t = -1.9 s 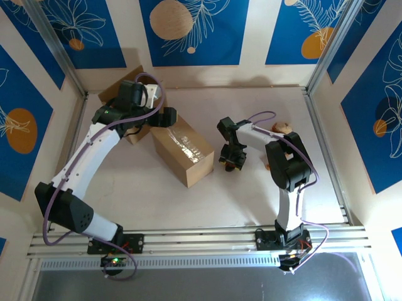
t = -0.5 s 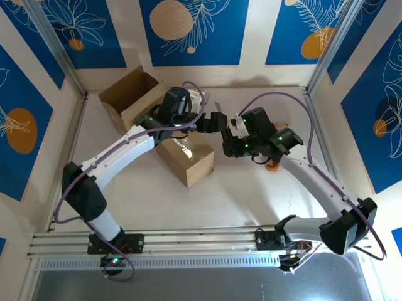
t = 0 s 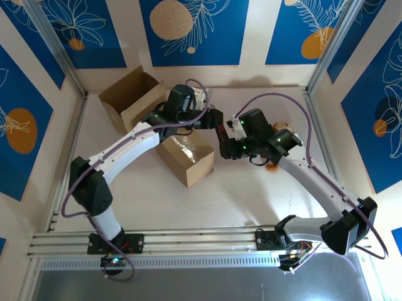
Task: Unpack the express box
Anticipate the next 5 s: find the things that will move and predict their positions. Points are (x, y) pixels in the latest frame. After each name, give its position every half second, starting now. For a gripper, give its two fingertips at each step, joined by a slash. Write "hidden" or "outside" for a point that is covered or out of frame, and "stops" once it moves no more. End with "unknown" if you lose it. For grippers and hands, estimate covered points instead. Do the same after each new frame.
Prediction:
red and black utility knife: (221, 131) (223, 130) (228, 120) (232, 109) (231, 108) (230, 107) (217, 106) (191, 121) (185, 125) (181, 128) (178, 130)
robot's left gripper: (218, 120)/(224, 119) (223, 117)/(224, 117) (231, 101)/(232, 101) (233, 91)/(234, 91) (233, 91)/(233, 91) (230, 91)/(233, 92) (150, 102)/(168, 99) (143, 133)/(162, 126) (145, 133)/(158, 126) (149, 138)/(160, 130) (150, 137)/(160, 130)
robot's right gripper: (222, 150)/(229, 149) (218, 145)/(233, 142) (233, 124)/(240, 117) (226, 120)/(229, 114) (226, 114)/(227, 112) (225, 113)/(226, 111) (211, 97)/(214, 96) (191, 126)/(194, 124) (184, 131)/(187, 128) (181, 134)/(185, 131) (180, 137)/(183, 135)

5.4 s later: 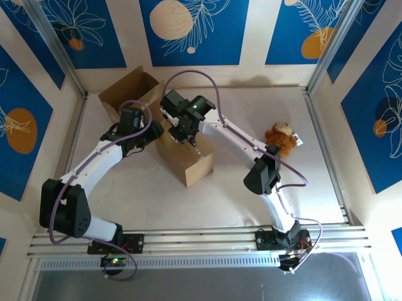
red and black utility knife: (178, 130) (178, 129) (177, 130) (176, 130) (176, 131) (177, 133) (179, 135) (180, 137) (180, 138) (182, 140) (185, 144)
robot's right gripper: (181, 136)/(185, 133) (180, 136)/(184, 133) (179, 136)/(182, 133) (179, 136)/(182, 133) (180, 137)/(184, 134) (182, 140)/(185, 137) (183, 143)/(186, 140) (185, 146)/(188, 143) (185, 148)/(188, 145) (187, 151)/(190, 148) (188, 153)/(192, 150)

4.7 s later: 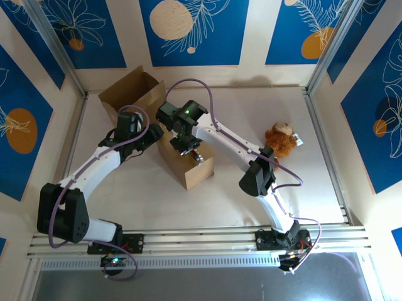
red and black utility knife: (183, 141) (187, 147) (191, 154) (196, 161) (201, 170) (206, 176) (215, 185) (223, 176) (227, 153) (220, 125) (218, 125)
robot's left gripper: (152, 139)/(161, 132) (152, 139)/(161, 132) (153, 139)/(161, 132) (153, 140)/(161, 133) (153, 139)/(161, 133) (153, 139)/(161, 133) (153, 139)/(161, 133) (151, 139)/(160, 131) (156, 108)/(166, 103) (206, 121)/(209, 131) (216, 113)/(217, 121)
robot's right gripper: (187, 151)/(191, 149) (189, 155)/(193, 152) (193, 161)/(197, 159) (198, 170)/(202, 167) (201, 178)/(205, 176) (207, 183)/(211, 181) (216, 192)/(220, 189) (226, 200)/(230, 198) (221, 159)/(225, 158) (213, 135)/(215, 134) (212, 134)/(213, 131)

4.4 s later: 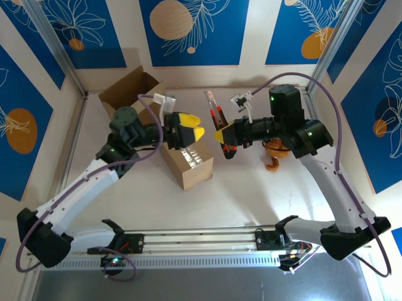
red and black utility knife: (220, 125) (219, 125) (217, 125) (215, 124) (214, 121) (213, 119) (217, 120) (240, 140) (234, 183) (225, 170) (223, 158)
robot's left gripper: (199, 120)/(203, 129) (215, 115)/(216, 124) (217, 109)/(217, 115) (216, 108)/(216, 108) (214, 105)/(214, 106) (211, 101)/(211, 102) (209, 99)/(210, 104) (168, 93)/(172, 93) (158, 111)/(158, 111) (156, 112)/(157, 112) (154, 122)/(154, 122)
robot's right gripper: (215, 136)/(216, 134) (213, 133)/(214, 131) (212, 133)/(213, 132) (209, 134)/(209, 132) (208, 130)/(210, 123) (206, 123)/(206, 119) (205, 120)/(205, 118) (235, 141)/(239, 141) (230, 185)/(235, 187) (219, 167)/(222, 169) (219, 156)/(223, 158)

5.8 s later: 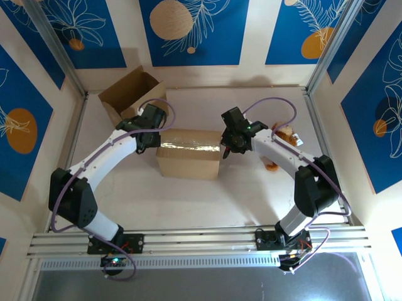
taped cardboard box: (188, 154) (188, 154) (192, 152) (196, 150) (200, 150) stops
red and black utility knife: (230, 142) (247, 151) (242, 157) (238, 163) (239, 168) (245, 168) (246, 168) (245, 168) (244, 167) stops
robot's left gripper: (143, 139)/(152, 139) (149, 133)/(172, 133) (155, 140)/(177, 139) (170, 134)/(190, 132) (175, 130)/(194, 129) (169, 125)/(188, 124) (170, 131)/(188, 129) stops
robot's right gripper: (228, 141)/(231, 143) (242, 149)/(246, 150) (236, 162)/(239, 163) (229, 162)/(232, 163) (234, 167)/(237, 168) (244, 168)/(247, 170) (240, 165)/(242, 167) (238, 167)/(240, 169) (238, 164)/(240, 166) stops

